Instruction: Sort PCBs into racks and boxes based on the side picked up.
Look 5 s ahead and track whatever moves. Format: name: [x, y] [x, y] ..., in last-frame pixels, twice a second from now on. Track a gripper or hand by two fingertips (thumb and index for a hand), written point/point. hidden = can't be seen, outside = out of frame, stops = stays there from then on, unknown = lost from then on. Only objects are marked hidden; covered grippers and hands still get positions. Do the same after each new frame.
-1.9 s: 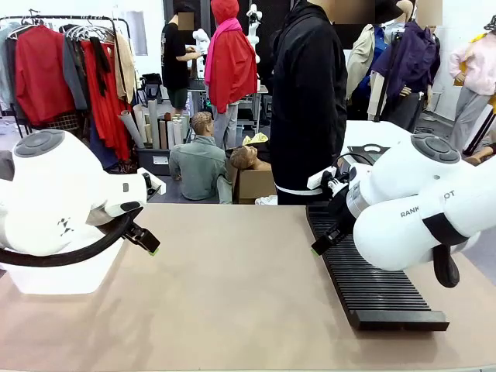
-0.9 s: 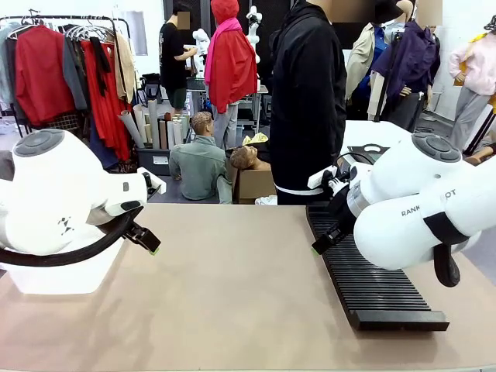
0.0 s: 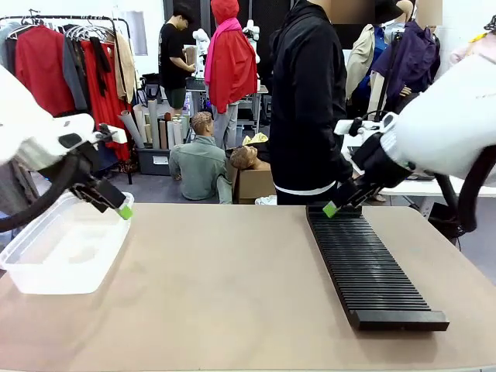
black tray: [389, 162] [389, 162] [364, 159] [339, 156] [305, 161] [266, 172] [242, 180] [242, 183] [241, 186] [240, 188] [236, 190]
green circuit board: hidden hidden hidden [315, 159] [288, 165] [243, 174] [218, 179] [224, 178] [231, 176] [236, 176] [239, 177]
green circuit board: hidden hidden hidden [338, 152] [317, 159] [282, 172] [261, 180] [260, 183] [260, 185] stops
hand on the left: outside [390, 156]/[387, 163] [348, 156]/[345, 163] [307, 156]/[302, 163] [275, 160]/[260, 167] [248, 168]/[219, 173] [233, 172]/[199, 177] [235, 171]/[212, 175] [237, 170]/[225, 173] [239, 169]/[234, 172] [241, 170]/[235, 173]
hand on the right: outside outside outside [360, 139]/[353, 145] [342, 150]/[336, 155] [312, 167]/[309, 173] [295, 177]/[293, 184] [295, 178]/[293, 186] [295, 179]/[292, 188] stops
robot's left gripper: [129, 217]/[108, 210] [102, 208]/[94, 209] [50, 183]/[58, 192] [44, 165]/[56, 181] [32, 164]/[47, 183] [37, 167]/[52, 186] stops
robot's right gripper: [352, 204]/[328, 211] [367, 187]/[354, 181] [408, 187]/[411, 171] [434, 207]/[444, 185] [448, 203]/[464, 180] stops

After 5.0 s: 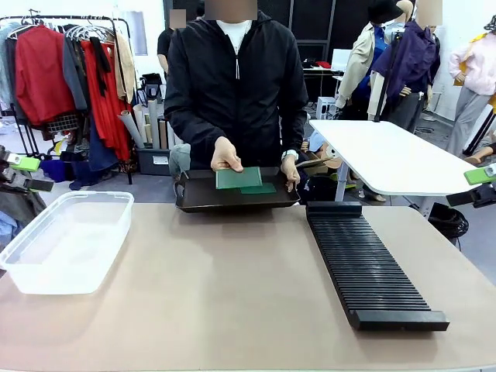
black tray: [236, 190] [239, 190] [240, 191] [243, 191] [246, 192] stops
green circuit board: [239, 177] [239, 179] [239, 180] [243, 183] [246, 187] [246, 187] [246, 189] [244, 189] [245, 188] [247, 189] [249, 190]
green circuit board: [258, 188] [260, 188] [261, 189] [265, 190] [268, 191] stops
hand on the left: [241, 170]/[235, 173] [242, 172]/[235, 175] [243, 172]/[236, 175] [246, 175]/[239, 178] [250, 178]/[243, 181] [248, 179]/[241, 182] [245, 181]/[240, 183] [243, 180]/[238, 183] [244, 178]/[239, 181] [246, 179]/[240, 182] [248, 180]/[242, 182]
hand on the right: [292, 180]/[290, 191] [294, 180]/[292, 190] [296, 181]/[294, 191] [300, 183]/[297, 193] [303, 185]/[301, 195] stops
robot's right gripper: [449, 202]/[467, 178] [448, 202]/[466, 177] [407, 206]/[420, 181] [359, 208]/[364, 184] [323, 189]/[325, 167] [304, 191]/[302, 171] [304, 192]/[302, 171] [303, 194]/[301, 173] [293, 193]/[293, 173] [281, 195]/[283, 178] [270, 192]/[273, 176]

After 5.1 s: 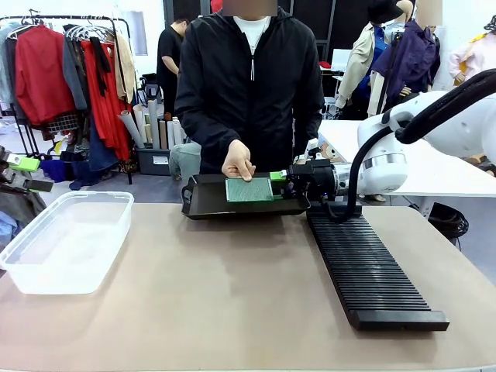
black tray: [246, 195] [246, 196] [246, 197] [245, 197] [244, 197] [244, 197] [242, 197] [240, 197] [239, 197] [236, 195] [235, 194]
green circuit board: [250, 190] [248, 192] [247, 193] [247, 193] [245, 192] [245, 192] [245, 192] [245, 192] [245, 192] [250, 188] [290, 172]
hand on the left: [249, 180]/[243, 182] [247, 182]/[241, 184] [246, 183]/[240, 185] [246, 182]/[240, 185] [245, 182]/[238, 184] [244, 182]/[238, 184] [244, 182]/[238, 184] [245, 176]/[238, 181] [196, 181]/[189, 191] [176, 191]/[170, 196] [175, 190]/[169, 195]
hand on the right: [301, 188]/[300, 196] [301, 188]/[300, 197] [301, 188]/[300, 197] outside outside outside outside outside [295, 186]/[293, 195] stops
robot's right gripper: [268, 193]/[271, 176] [259, 192]/[262, 176] [257, 193]/[260, 177] [253, 190]/[254, 183] [251, 187]/[251, 186] [251, 188]/[251, 187] [251, 188]/[251, 187] [251, 188]/[251, 187] [251, 188]/[251, 187] [256, 183]/[256, 182] [296, 158]/[297, 158]

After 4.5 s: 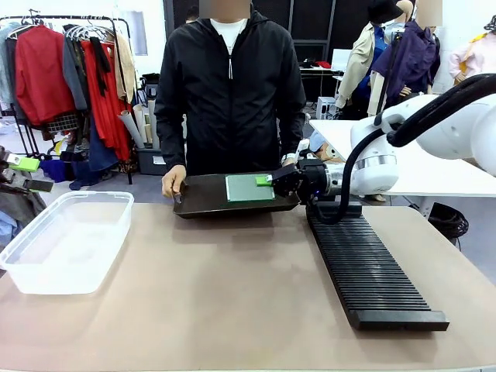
green circuit board: [250, 188] [290, 172] [328, 161] [350, 175] [357, 186] [353, 195] [349, 205] [349, 211] [350, 214] [350, 217] [350, 219]
robot's right gripper: [256, 183]/[256, 182] [296, 158]/[297, 158] [338, 156]/[339, 156] [362, 170]/[362, 170] [371, 187]/[372, 187] [366, 195]/[366, 195] [357, 206]/[357, 206] [356, 204]/[357, 205] [358, 210]/[358, 210] [357, 216]/[357, 216] [357, 217]/[357, 217]

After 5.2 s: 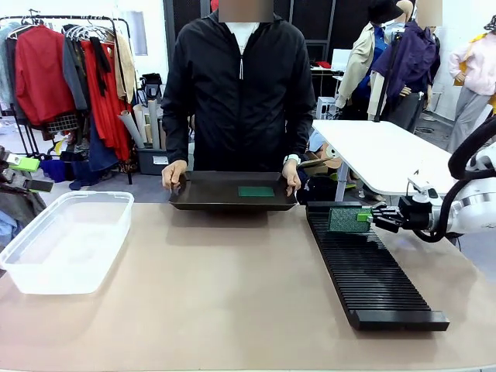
hand on the right: [291, 184]/[288, 195] [290, 184]/[287, 195] [289, 184]/[286, 195] [289, 184]/[286, 195] [289, 184]/[286, 195] [285, 184]/[284, 195] [266, 184]/[273, 196] [259, 185]/[269, 192] [261, 181]/[258, 179] [261, 180]/[251, 174] [256, 178]/[251, 177]
robot's right gripper: [357, 217]/[357, 217] [356, 218]/[357, 219] [356, 218]/[356, 219] [352, 218]/[353, 218] [351, 219]/[351, 219] [351, 219]/[351, 220] [351, 216]/[353, 219] [350, 209]/[357, 218] stops

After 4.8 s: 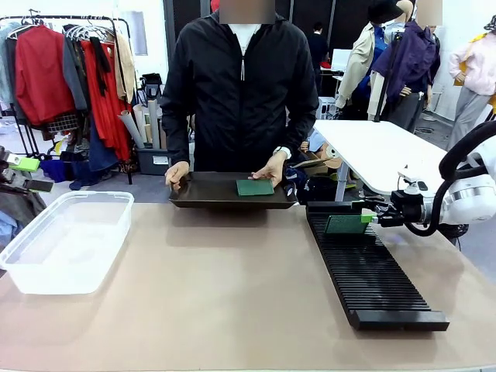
green circuit board: [255, 187] [257, 188] [258, 188] [253, 179] [248, 168] [240, 162] [241, 163] [241, 161] [240, 162] [241, 164] [243, 167]
hand on the right: [254, 177]/[250, 178] [258, 179]/[254, 175] [257, 181]/[254, 176] [251, 171]/[250, 166] [246, 158]/[245, 156] [238, 152]/[241, 156] [238, 154]/[237, 156] [237, 153]/[237, 155] [237, 153]/[240, 156] [238, 155]/[242, 158] [240, 157]/[245, 161]
robot's right gripper: [352, 207]/[361, 218] [352, 207]/[361, 218] [350, 202]/[361, 212] [354, 186]/[366, 188] [375, 188]/[385, 175] [376, 207]/[377, 181] [370, 195]/[378, 163] [370, 195]/[379, 163] [370, 195]/[379, 163] [368, 194]/[377, 163] [346, 195]/[353, 166]

